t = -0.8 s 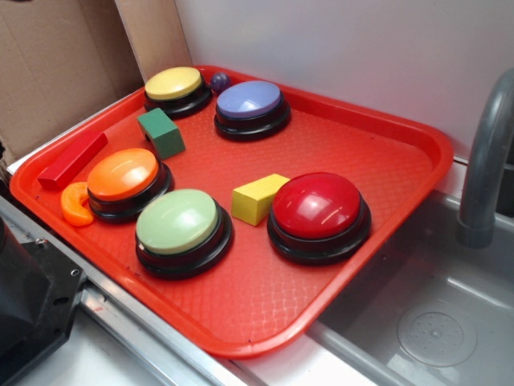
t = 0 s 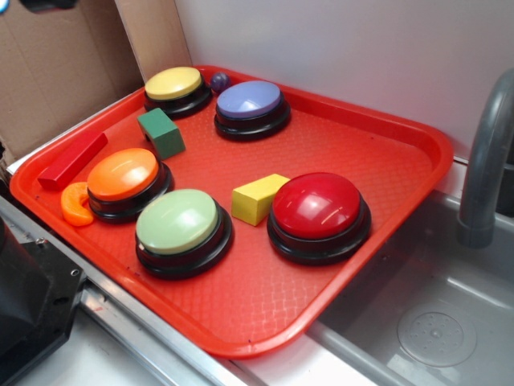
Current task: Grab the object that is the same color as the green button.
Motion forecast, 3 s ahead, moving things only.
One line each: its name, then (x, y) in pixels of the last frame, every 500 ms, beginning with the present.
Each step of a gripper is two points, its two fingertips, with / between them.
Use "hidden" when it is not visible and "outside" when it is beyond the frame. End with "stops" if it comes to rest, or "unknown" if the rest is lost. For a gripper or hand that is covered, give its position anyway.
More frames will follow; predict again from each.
green arch block: (161, 133) (161, 133) (161, 133) (161, 133) (162, 132) (152, 111) (141, 92)
robot's right gripper: (7, 17)/(64, 8) (69, 58)/(131, 36) (118, 100)/(171, 77) (140, 133)/(187, 110) (146, 144)/(186, 123) (140, 144)/(175, 126) (139, 70)/(182, 62)

